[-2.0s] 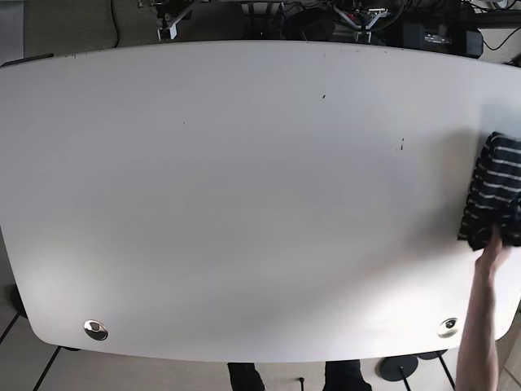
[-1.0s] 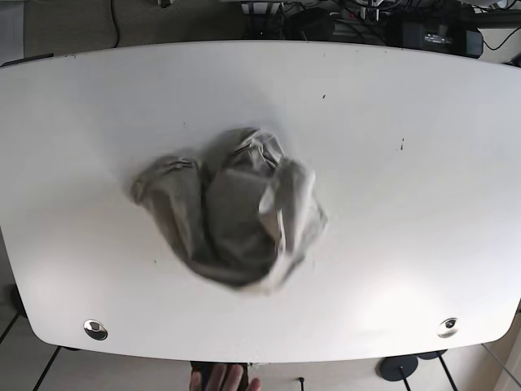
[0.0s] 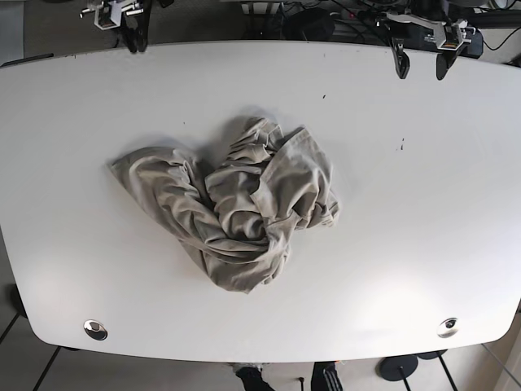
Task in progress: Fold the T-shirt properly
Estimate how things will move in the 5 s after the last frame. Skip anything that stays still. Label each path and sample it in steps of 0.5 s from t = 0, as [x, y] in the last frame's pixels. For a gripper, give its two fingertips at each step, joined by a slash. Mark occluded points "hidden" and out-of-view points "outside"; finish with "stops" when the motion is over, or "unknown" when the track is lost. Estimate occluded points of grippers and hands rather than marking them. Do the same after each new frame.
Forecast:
beige T-shirt: [236, 202] [236, 202] [236, 204] [236, 207] [236, 210] [227, 237] [218, 265] [215, 264] [214, 264] [218, 266] [239, 259]
robot's left gripper: [441, 69]/[407, 68] [440, 107]/[406, 107] [440, 105]/[407, 105] [440, 105]/[407, 105] [439, 106]/[406, 107] [396, 106]/[362, 99] [352, 166]/[318, 153] [332, 242]/[302, 230] [292, 258]/[264, 251] [318, 261]/[318, 261] [419, 367]/[418, 367]
robot's right gripper: [141, 54]/[135, 54] [235, 125]/[200, 141] [274, 113]/[248, 142] [279, 135]/[276, 138] [247, 214]/[243, 218] outside outside outside outside outside outside

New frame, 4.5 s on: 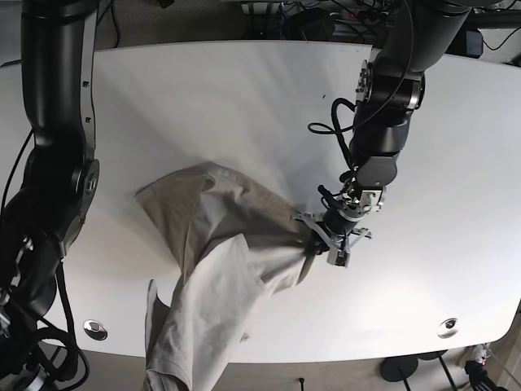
beige T-shirt: [218, 266] [239, 259] [260, 252] [275, 236] [282, 203] [286, 184] [285, 184] [280, 186] [271, 190] stops
robot's left gripper: [318, 261]/[318, 261] [419, 367]/[418, 367] [458, 356]/[457, 356] [444, 206]/[443, 206] [441, 157]/[441, 157] [432, 159]/[432, 159] [432, 158]/[432, 158] [427, 154]/[427, 154] [450, 157]/[449, 157] [453, 157]/[452, 157] [457, 137]/[457, 137]
robot's right gripper: outside outside outside [102, 203]/[99, 203] [115, 154]/[107, 153] [239, 117]/[206, 143] [269, 117]/[245, 150] [253, 144]/[252, 146] [194, 226]/[191, 227] [92, 303]/[90, 303] [106, 270]/[86, 269]

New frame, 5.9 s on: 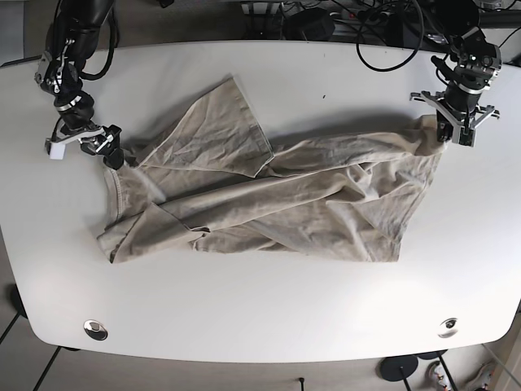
beige T-shirt: [272, 189] [261, 194] [251, 199] [250, 245] [266, 352] [274, 293] [282, 201] [282, 177] [281, 167] stops
robot's left gripper: [445, 146]/[445, 146] [447, 145]/[447, 145] [452, 152]/[452, 152] [420, 301]/[420, 300] outside [508, 288]/[507, 288] [493, 144]/[493, 144] [487, 107]/[487, 107] [499, 114]/[473, 116] [486, 183]/[457, 183] [496, 199]/[464, 207]
robot's right gripper: [115, 167]/[94, 153] [127, 169]/[121, 166] [114, 156]/[111, 155] [89, 262]/[86, 261] outside [90, 272]/[87, 271] [121, 140]/[118, 140] [130, 109]/[127, 109] [118, 131]/[90, 128] [115, 215]/[91, 210] [158, 205]/[138, 204]

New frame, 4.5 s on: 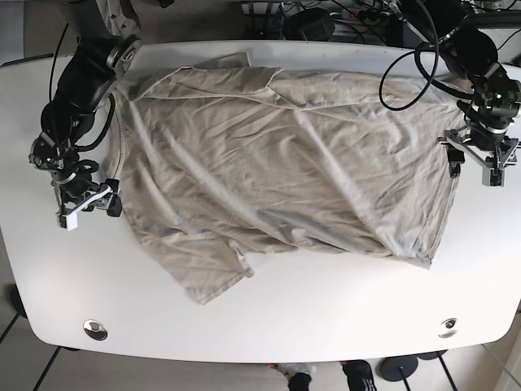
beige T-shirt: [281, 167] [282, 167] [282, 166] [282, 166] [283, 191] [297, 226] [339, 249] [375, 262] [385, 234] [395, 207] [374, 208]
robot's left gripper: [486, 183]/[457, 183] [496, 199]/[464, 207] [468, 217]/[437, 224] [419, 224]/[412, 224] [451, 222]/[450, 222] [466, 370]/[465, 369] [489, 356]/[488, 356] [469, 190]/[468, 190] [486, 88]/[485, 88] [499, 76]/[498, 76] [500, 79]/[499, 79]
robot's right gripper: [115, 215]/[91, 210] [158, 205]/[138, 204] [152, 202]/[148, 202] [157, 202]/[152, 202] [143, 193]/[141, 193] [84, 345]/[81, 345] [56, 351]/[54, 351] [141, 189]/[133, 191] [246, 214]/[218, 231] [273, 218]/[246, 240] [274, 218]/[272, 219]

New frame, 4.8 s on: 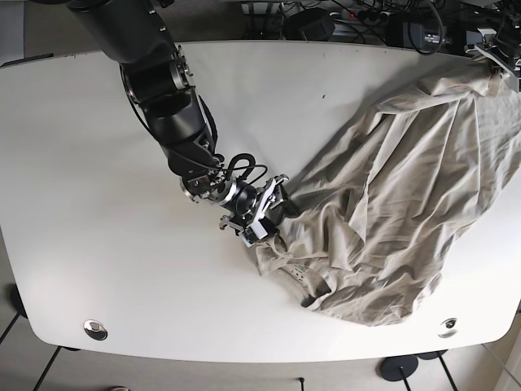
beige T-shirt: [395, 207] [342, 209] [265, 191] [268, 174] [269, 171] [270, 171] [271, 171] [272, 171] [273, 171] [284, 177] [281, 318]
robot's left gripper: [498, 76]/[497, 76] [484, 121]/[483, 121] [418, 170]/[417, 169] [447, 125]/[439, 122] [447, 159]/[421, 149] [460, 160]/[434, 152] [501, 150]/[478, 154] [483, 176]/[460, 186] [434, 196]/[434, 196] [462, 205]/[461, 205] [461, 376]/[461, 376]
robot's right gripper: [292, 212]/[272, 226] [189, 207]/[188, 207] [130, 119]/[129, 119] [145, 88]/[138, 88] [133, 177]/[96, 179] [140, 224]/[107, 220] [175, 228]/[147, 225] [163, 221]/[162, 221] [168, 221]/[166, 220] [139, 187]/[137, 187] [88, 345]/[85, 345]

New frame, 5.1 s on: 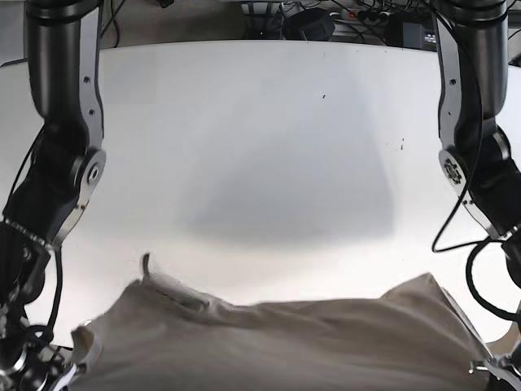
beige T-shirt: [281, 346] [279, 278] [277, 233] [276, 194] [275, 162] [277, 152] [280, 141] stops
robot's left gripper: outside [467, 299]/[466, 298] [463, 158]/[462, 158] [491, 148]/[467, 146] [456, 147]/[444, 145] [463, 97]/[455, 97] [467, 65]/[459, 64] [480, 155]/[470, 153] [487, 190]/[463, 188] [455, 215]/[433, 218] [443, 216]/[420, 219]
robot's right gripper: outside [93, 277]/[91, 278] [115, 122]/[113, 122] [146, 90]/[113, 97] [149, 97]/[139, 98] [132, 87]/[123, 88] [121, 82]/[111, 84] [134, 165]/[102, 168] [159, 214]/[132, 215] [168, 204]/[164, 204] [173, 207]/[169, 207]

